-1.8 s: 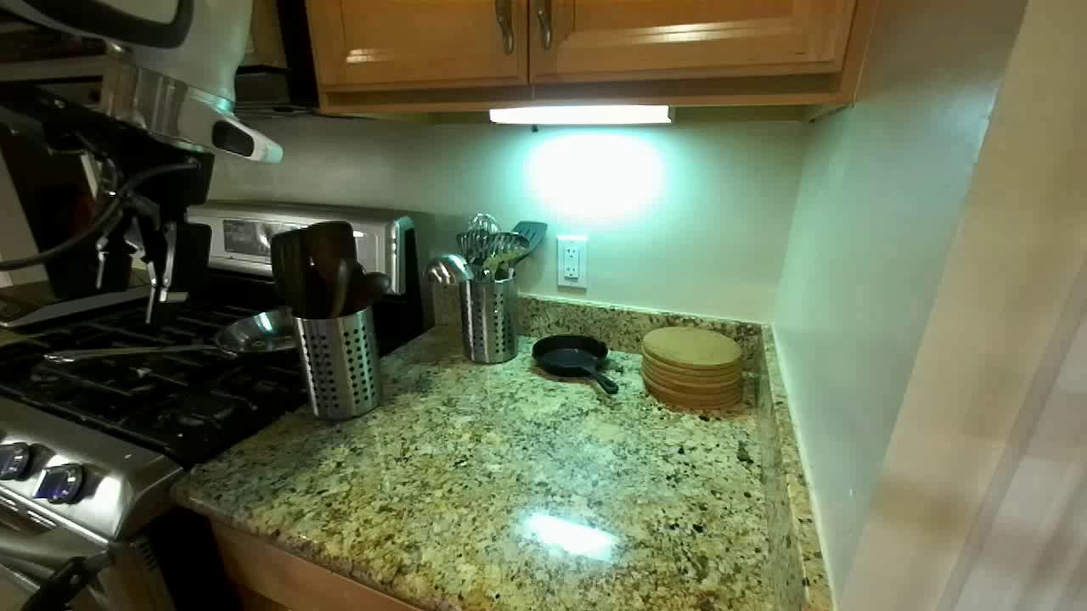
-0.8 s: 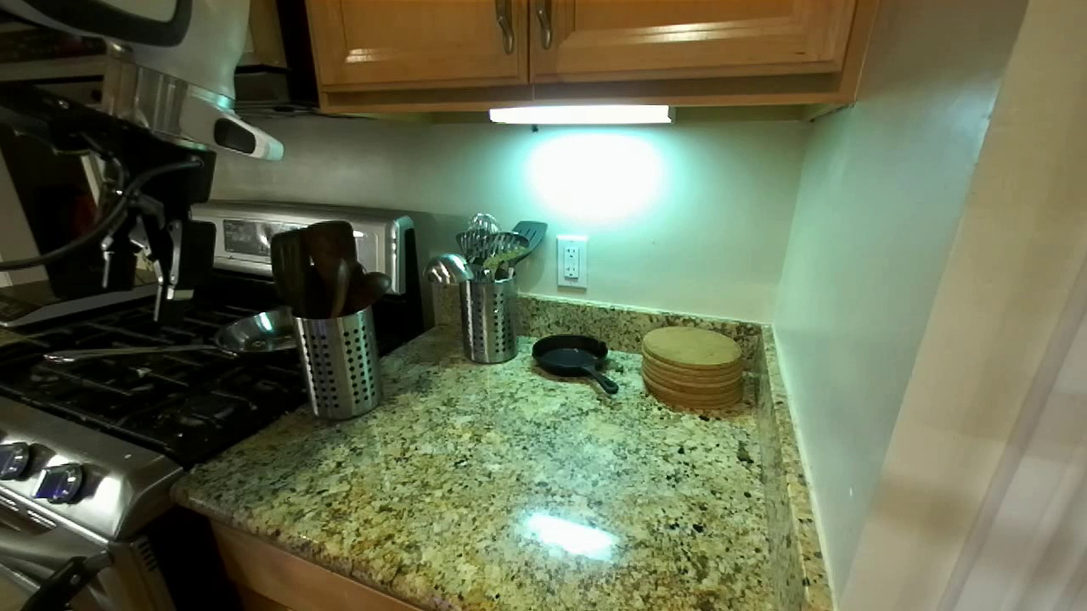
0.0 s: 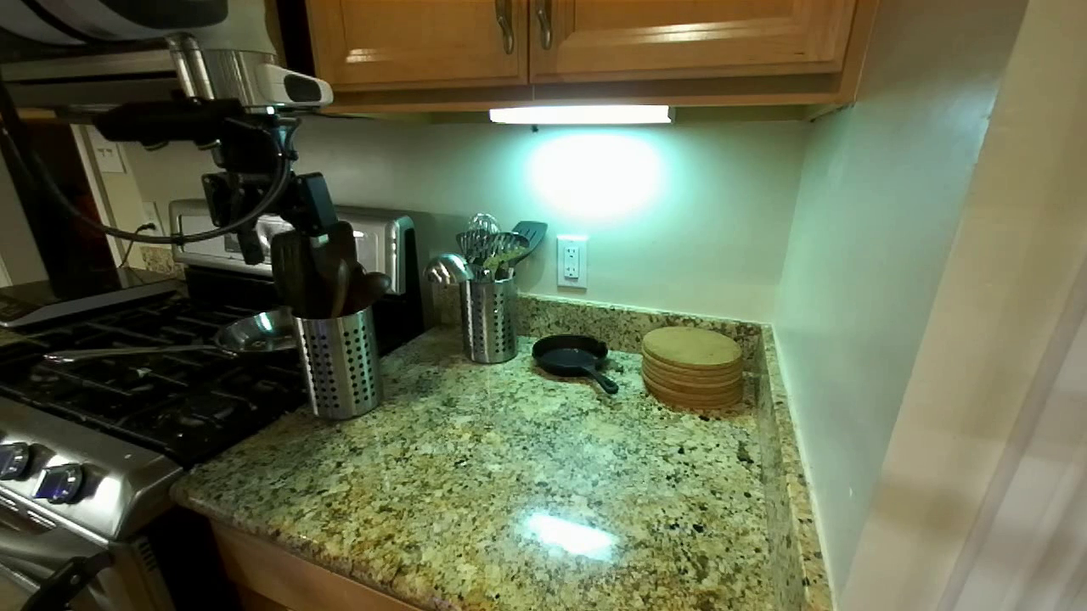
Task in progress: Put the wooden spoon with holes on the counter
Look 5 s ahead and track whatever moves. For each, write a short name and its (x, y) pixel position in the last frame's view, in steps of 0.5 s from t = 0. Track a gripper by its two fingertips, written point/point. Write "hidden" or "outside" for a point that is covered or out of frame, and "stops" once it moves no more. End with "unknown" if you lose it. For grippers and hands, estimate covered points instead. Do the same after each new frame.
wooden spoon with holes: (313, 311) (313, 311) (313, 311) (313, 311) (313, 311) (313, 311) (313, 311) (315, 294) (321, 259) (326, 224) (338, 159)
gripper: (319, 265)/(260, 262) (346, 248)/(288, 251) (349, 247)/(291, 252) (374, 243)/(316, 254) (383, 259)/(325, 270) (381, 265)/(326, 277) (367, 277)/(339, 282) (344, 275)/(336, 276) (334, 253)/(326, 255) (333, 185)/(325, 187) (342, 102)/(334, 105)

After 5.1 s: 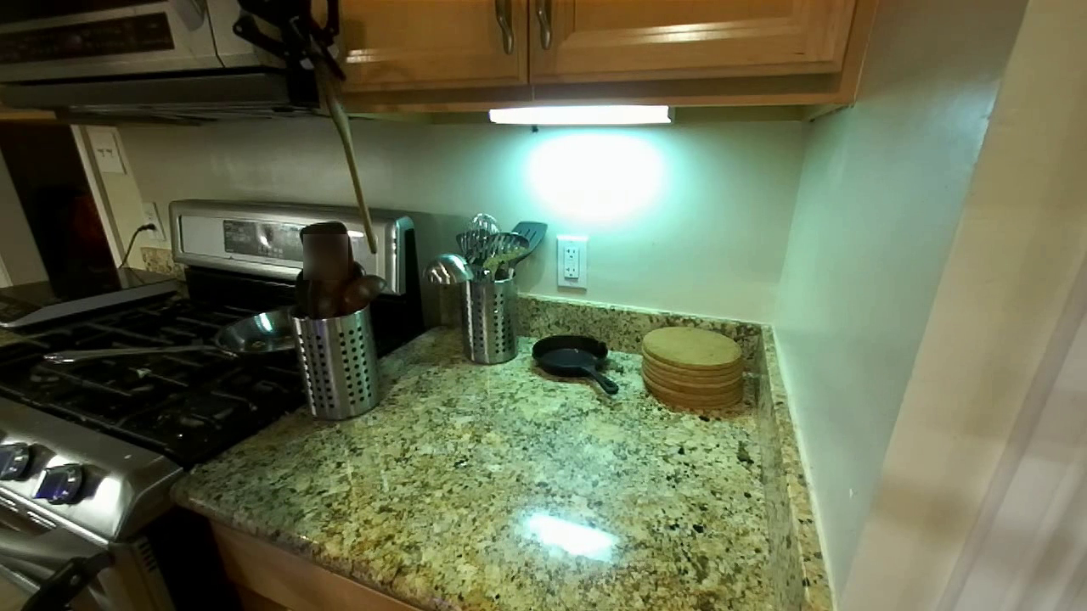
wooden spoon with holes: (341, 137) (368, 126) (371, 197) (372, 275) (381, 331) (386, 341) (393, 352) (416, 363) (443, 375) (450, 389) (443, 402)
gripper: (344, 77)/(336, 81) (368, 48)/(360, 52) (397, 146)/(388, 148) (399, 241)/(390, 240) (416, 296)/(407, 294) (420, 303)/(412, 301) (426, 311)/(418, 309) (460, 341)/(452, 338) (490, 356)/(482, 353) (500, 380)/(493, 376) (494, 403)/(488, 397)

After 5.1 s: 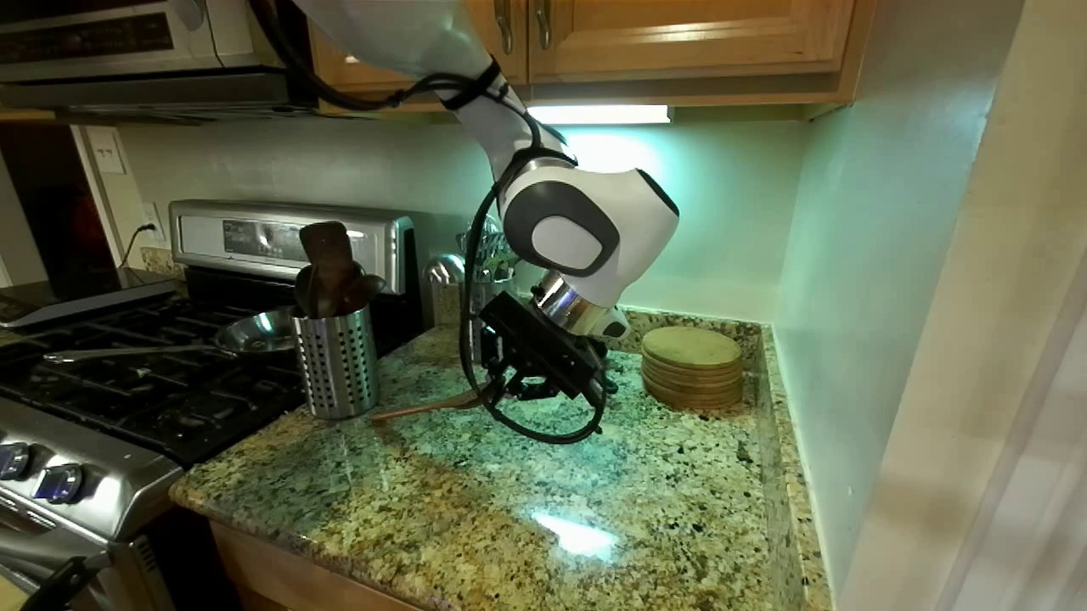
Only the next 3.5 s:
wooden spoon with holes: (442, 404) (446, 411) (460, 411) (493, 406) (504, 420) (508, 434) stops
gripper: (494, 405)/(487, 400) (498, 419)/(492, 413) (516, 418)/(508, 411) (553, 405)/(543, 399) (583, 432)/(564, 426) (586, 435)/(584, 434) (602, 406)/(567, 405) (591, 358)/(523, 355)

